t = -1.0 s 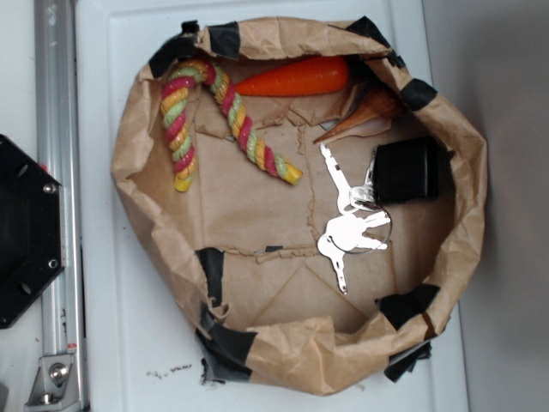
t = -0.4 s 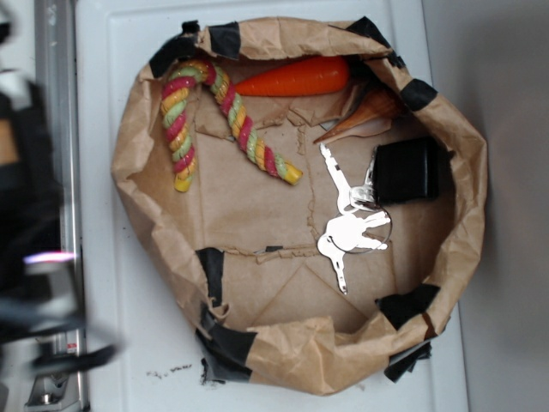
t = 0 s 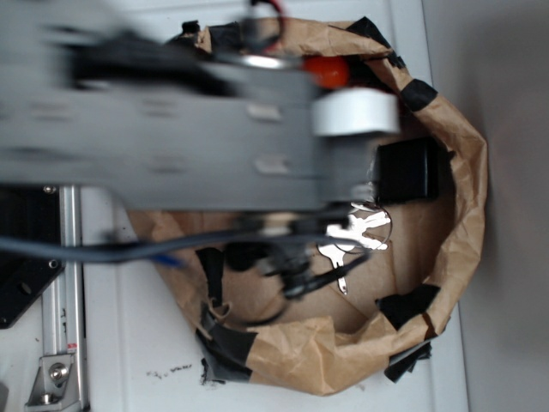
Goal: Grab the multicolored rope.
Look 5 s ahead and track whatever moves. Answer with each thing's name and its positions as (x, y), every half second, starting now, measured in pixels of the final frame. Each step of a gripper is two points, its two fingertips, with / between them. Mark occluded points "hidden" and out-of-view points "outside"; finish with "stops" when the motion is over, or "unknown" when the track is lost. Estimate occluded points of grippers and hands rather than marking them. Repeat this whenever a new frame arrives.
robot gripper: (313, 185)/(313, 116) (288, 167)/(292, 103) (263, 149)/(270, 91) (247, 143)/(258, 88) (236, 145)/(251, 93) (232, 138)/(249, 90) (232, 124)/(249, 82) (223, 120)/(234, 75) (214, 116)/(219, 69) (218, 134)/(222, 76) (236, 163)/(252, 100)

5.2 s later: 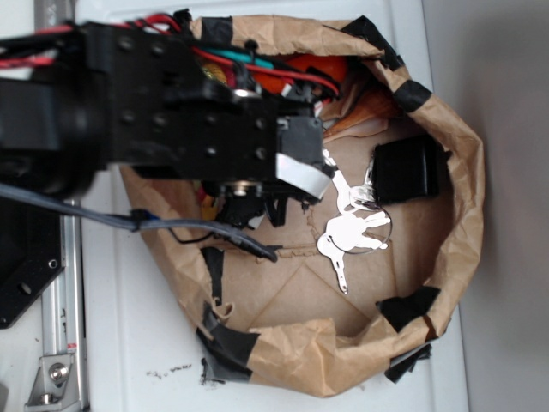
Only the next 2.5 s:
robot gripper: (244, 176)/(266, 112) (251, 170)/(288, 123) (255, 162)/(292, 132) (264, 154)/(291, 131) (276, 143)/(292, 127) (276, 140)/(292, 124)

